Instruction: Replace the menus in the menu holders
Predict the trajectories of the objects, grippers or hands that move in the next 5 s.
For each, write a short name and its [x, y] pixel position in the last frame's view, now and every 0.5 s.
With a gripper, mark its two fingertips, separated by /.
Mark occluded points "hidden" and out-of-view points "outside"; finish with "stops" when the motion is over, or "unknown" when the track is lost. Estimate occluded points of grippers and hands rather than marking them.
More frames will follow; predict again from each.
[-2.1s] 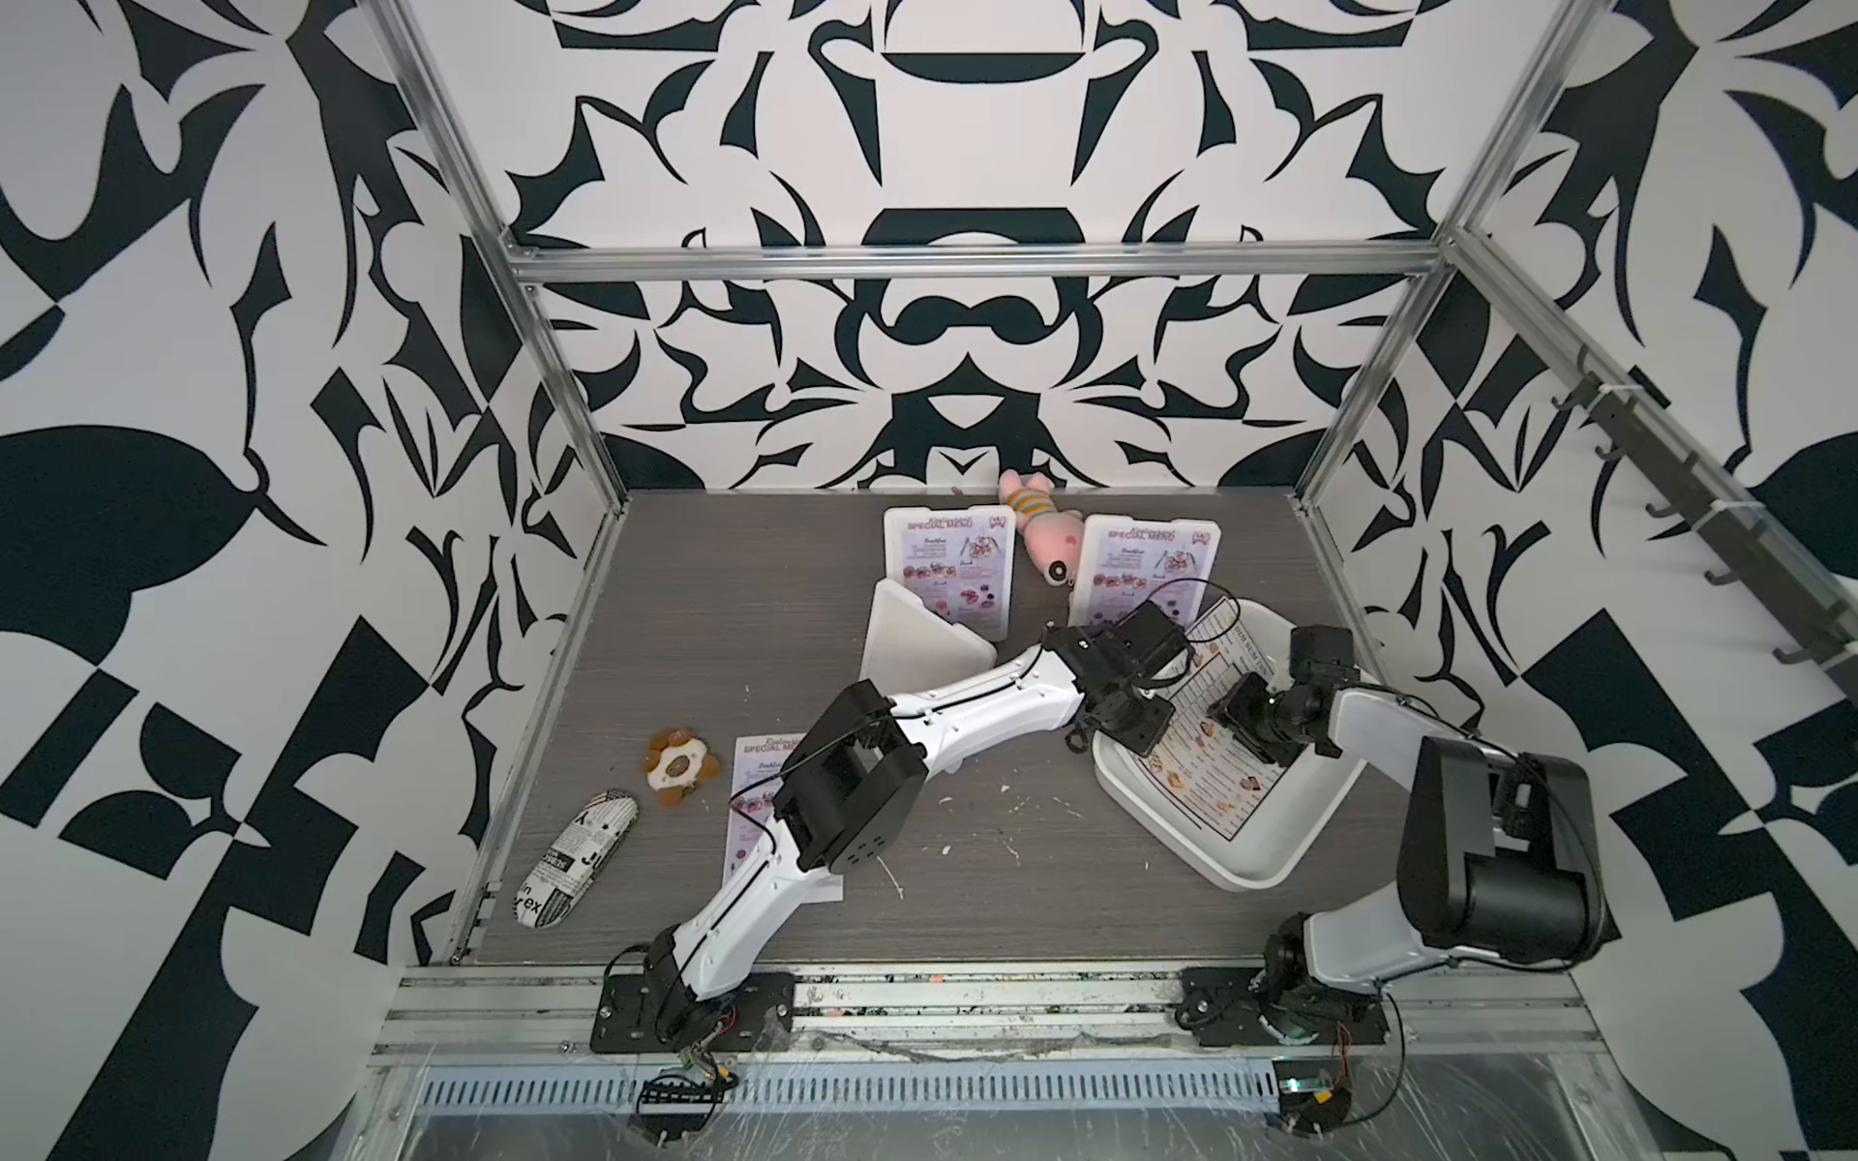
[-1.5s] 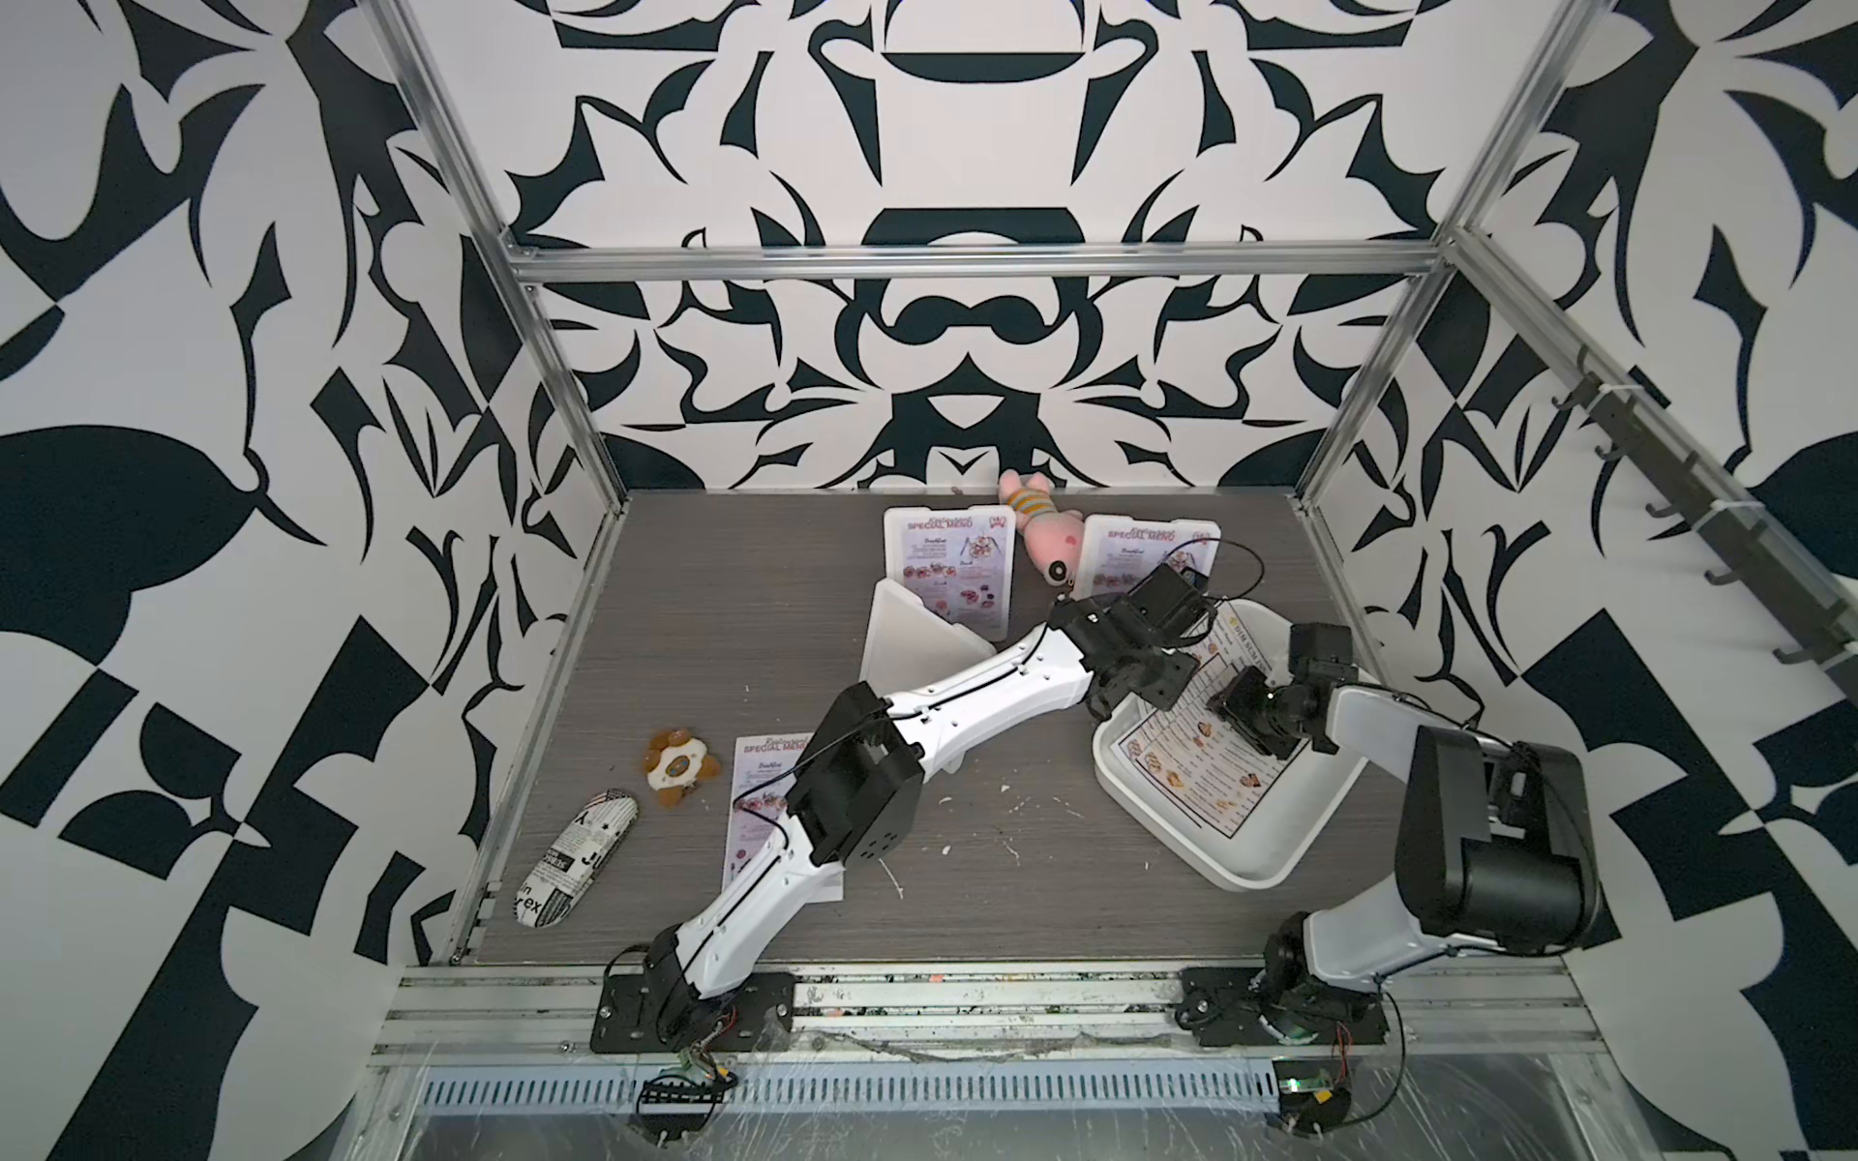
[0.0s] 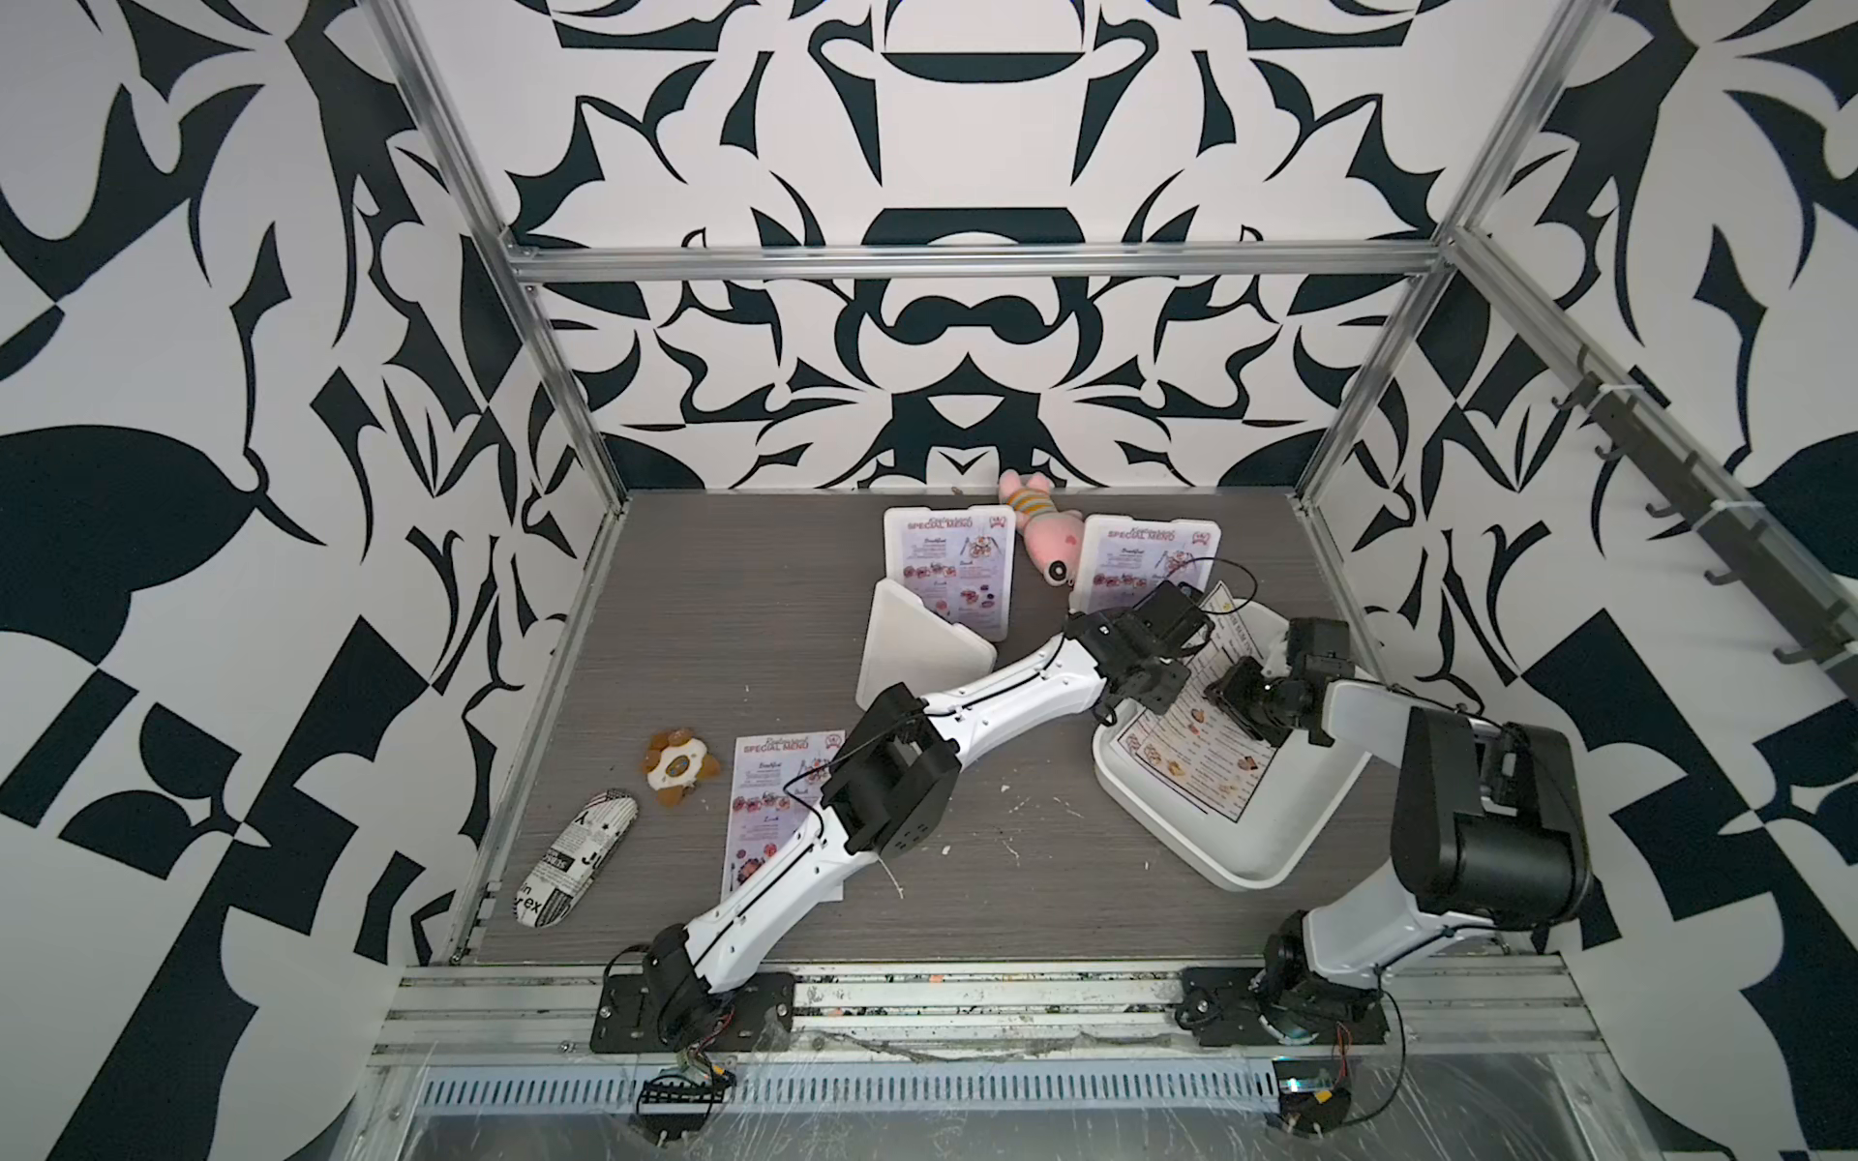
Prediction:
white dim sum menu sheet: [1208, 726] [1208, 726] [1208, 726] [1208, 726] [1208, 726] [1208, 726] [1208, 726] [1216, 709] [1243, 609] [1220, 522] [1165, 454]
left gripper: [1161, 705]/[1182, 682] [1161, 705]/[1182, 682] [1161, 705]/[1182, 682] [1164, 703]/[1184, 680] [1167, 700]/[1187, 676] [1167, 700]/[1187, 676] [1172, 695]/[1185, 681] [1178, 677]/[1187, 668] [1191, 621]/[1197, 612] [1170, 563]/[1176, 554] [1122, 535]/[1128, 527]
right gripper: [1205, 691]/[1211, 700] [1205, 691]/[1211, 700] [1205, 691]/[1211, 700] [1205, 691]/[1211, 700] [1205, 691]/[1211, 700] [1205, 691]/[1211, 700] [1205, 691]/[1211, 700] [1204, 687]/[1209, 696] [1212, 654]/[1218, 665] [1188, 608]/[1194, 624] [1114, 584]/[1120, 604]

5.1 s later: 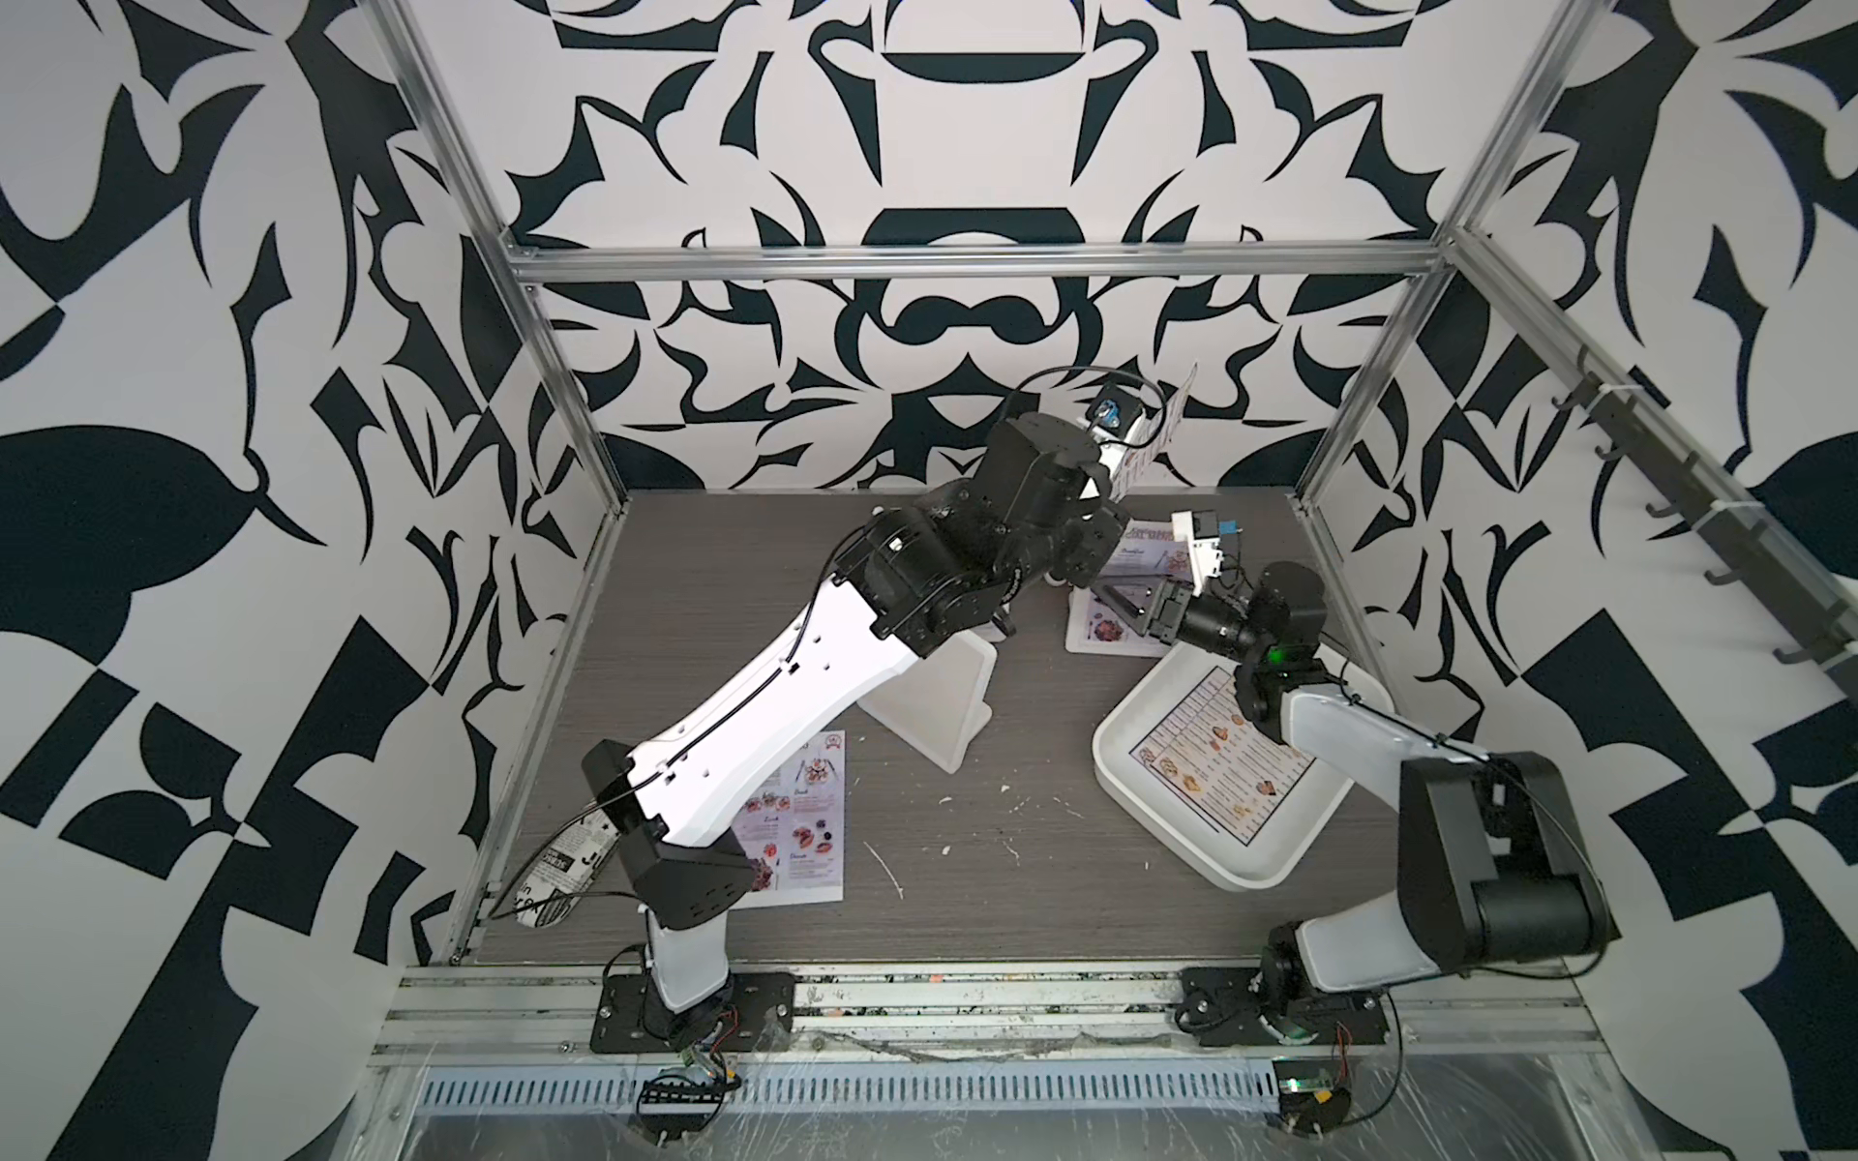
white dim sum menu sheet: [1153, 441] [1142, 479] [1144, 476] [1124, 476] [1086, 514] [1034, 557] [1072, 588] [1090, 597] [1101, 596] [1107, 571] [1111, 589]
left gripper: [1112, 531]/[1118, 522] [1101, 547]/[1107, 539] [1095, 549]/[1100, 540] [1089, 551]/[1095, 543] [1080, 566]/[1086, 557] [1036, 566]/[1039, 557] [1065, 560]/[1065, 551] [1080, 560]/[1080, 551] [1087, 562]/[1087, 553] [1077, 558]/[1077, 550] [1063, 569]/[1063, 561]
right gripper: [1097, 580]/[1103, 601] [1103, 559]/[1100, 584] [1097, 572]/[1095, 592] [1118, 569]/[1118, 586] [1106, 551]/[1103, 572] [1135, 551]/[1135, 572] [1135, 586]/[1136, 610] [1137, 586]/[1140, 626] [1135, 580]/[1141, 630] [1148, 552]/[1154, 602] [1151, 543]/[1158, 568]

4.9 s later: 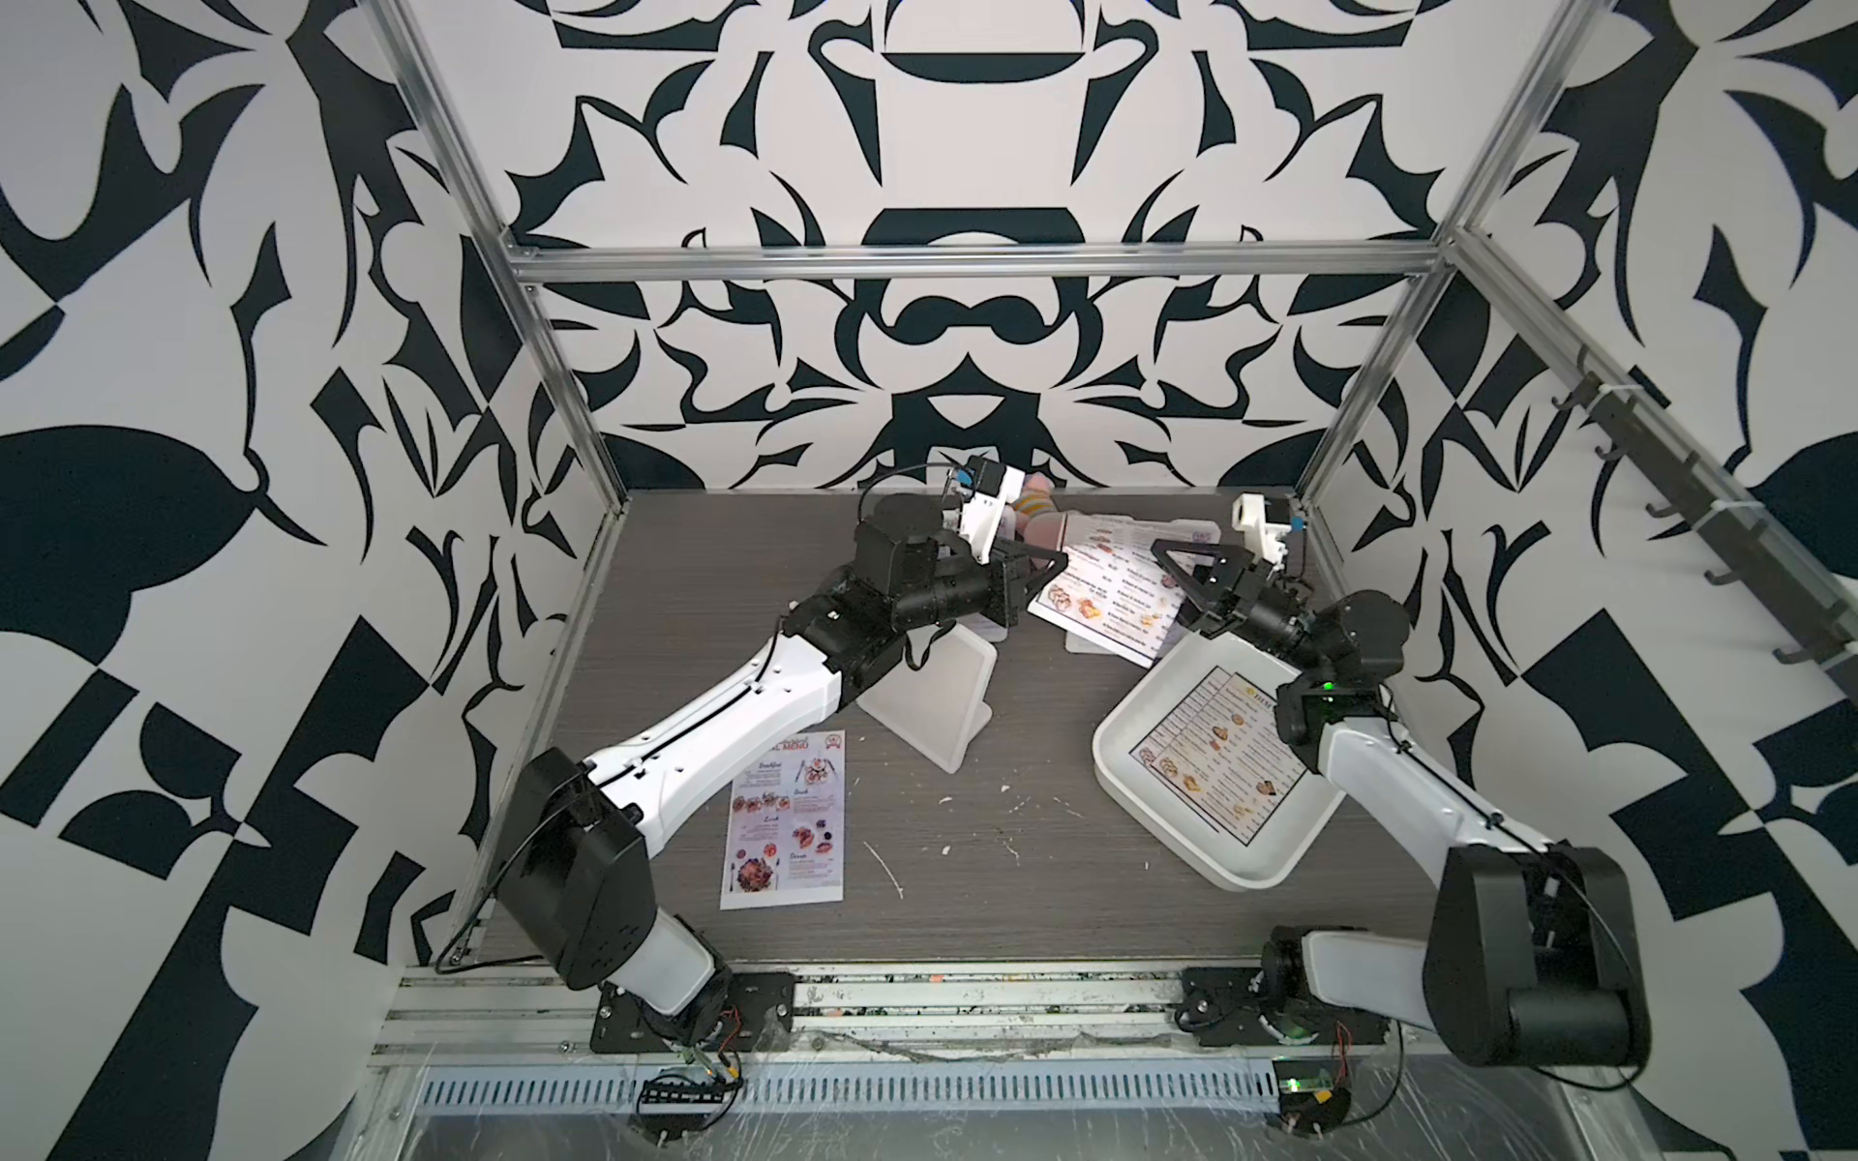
white dim sum menu sheet: [1109, 589] [1121, 589] [1084, 586] [1048, 582] [1029, 570] [1021, 554] [1013, 537] [1002, 539] [992, 538] stops
left gripper: [1065, 563]/[1065, 554] [1054, 595]/[1054, 586] [975, 613]/[979, 602] [897, 631]/[904, 618] [864, 633]/[873, 619] stops
right gripper: [1153, 543]/[1161, 572] [1144, 543]/[1147, 554] [1098, 540]/[1101, 552] [1052, 538]/[1055, 550] [1026, 529]/[1029, 540] [1014, 516]/[1017, 525] [1002, 502]/[1004, 511] [992, 501]/[995, 509] stops

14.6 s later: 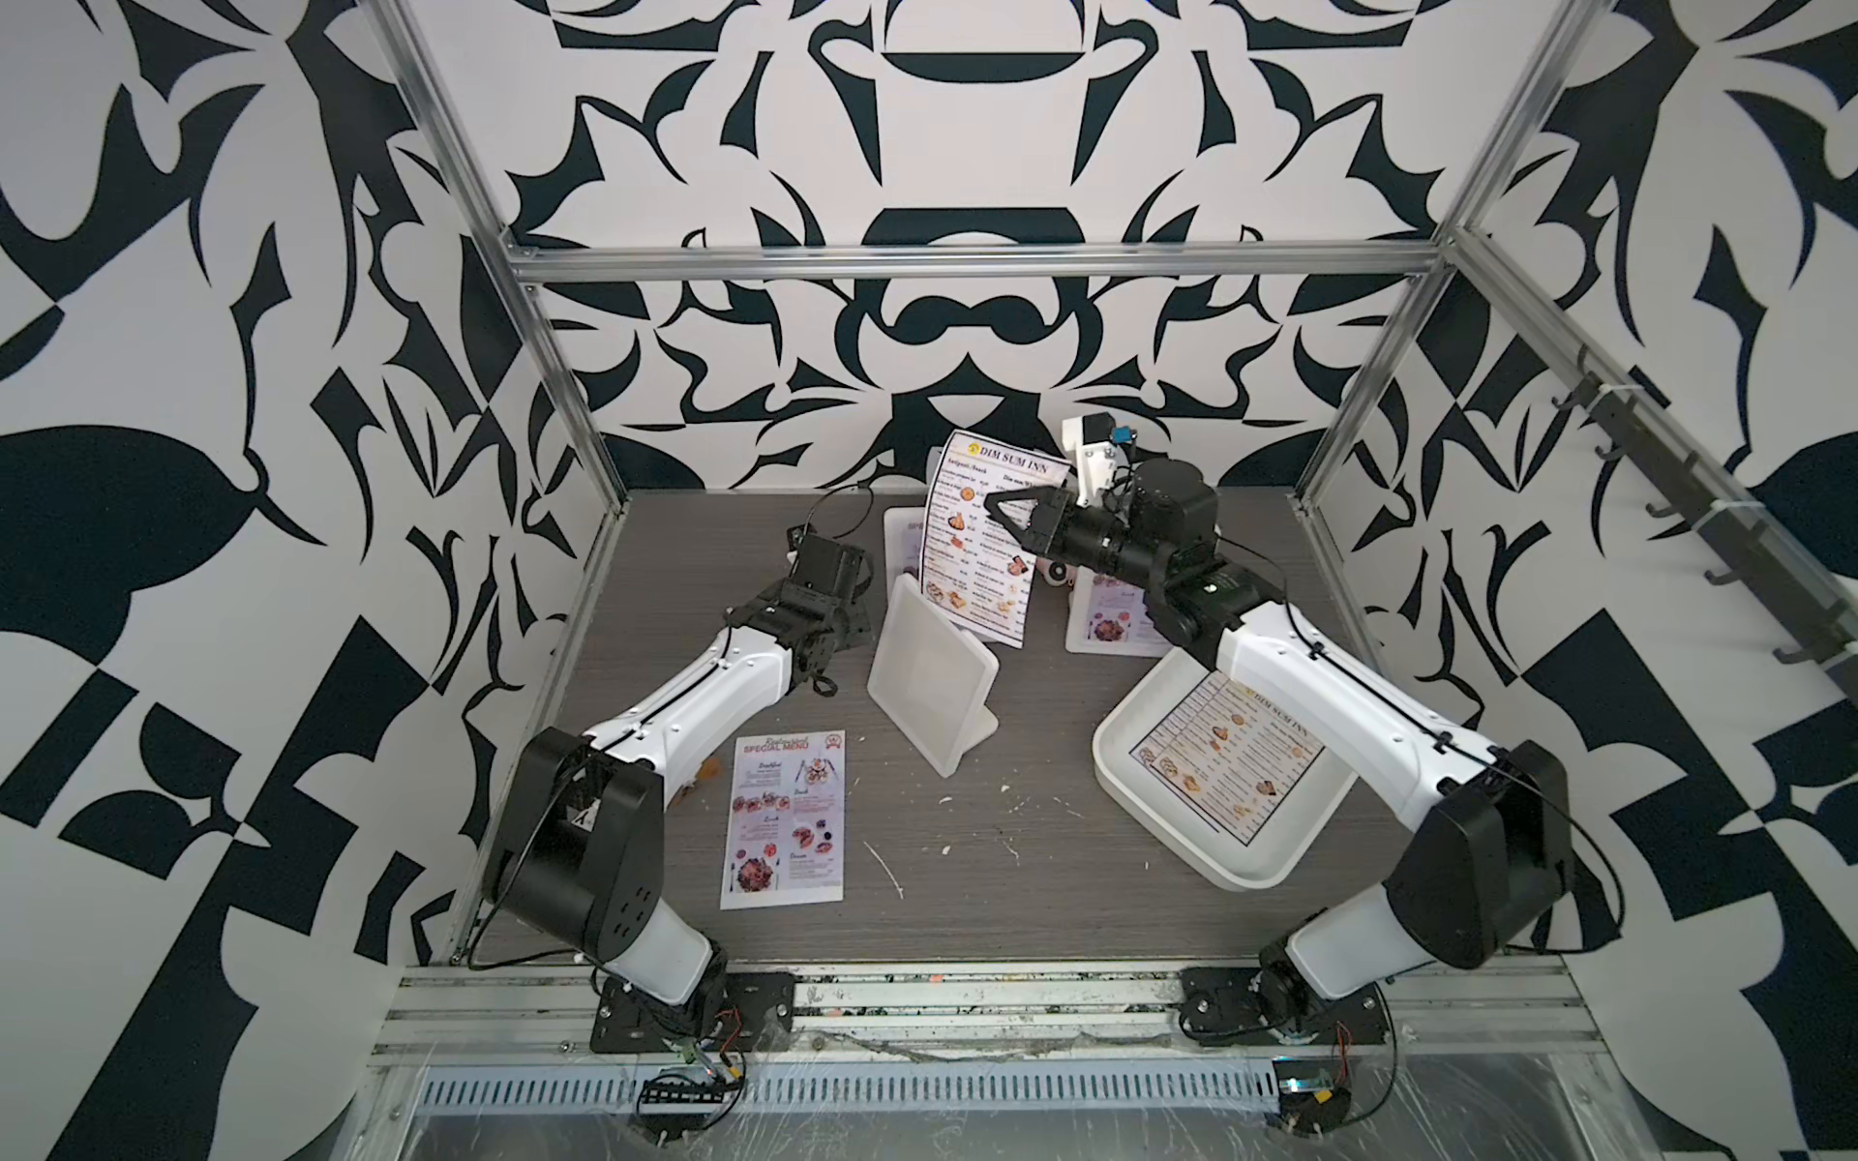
white dim sum menu sheet: [987, 537] [979, 540] [972, 542] [964, 537] [961, 537] [970, 537] [971, 542] [969, 551] [965, 556] [959, 550] [950, 565]
right gripper: [981, 496]/[984, 505] [977, 499]/[980, 508] [972, 502]/[975, 510] [964, 494]/[966, 502] [959, 496]/[962, 505] [971, 494]/[974, 503] [973, 499]/[975, 508] [968, 509]/[971, 518] [963, 515]/[965, 524] [956, 509]/[959, 518] [949, 525]/[952, 534]

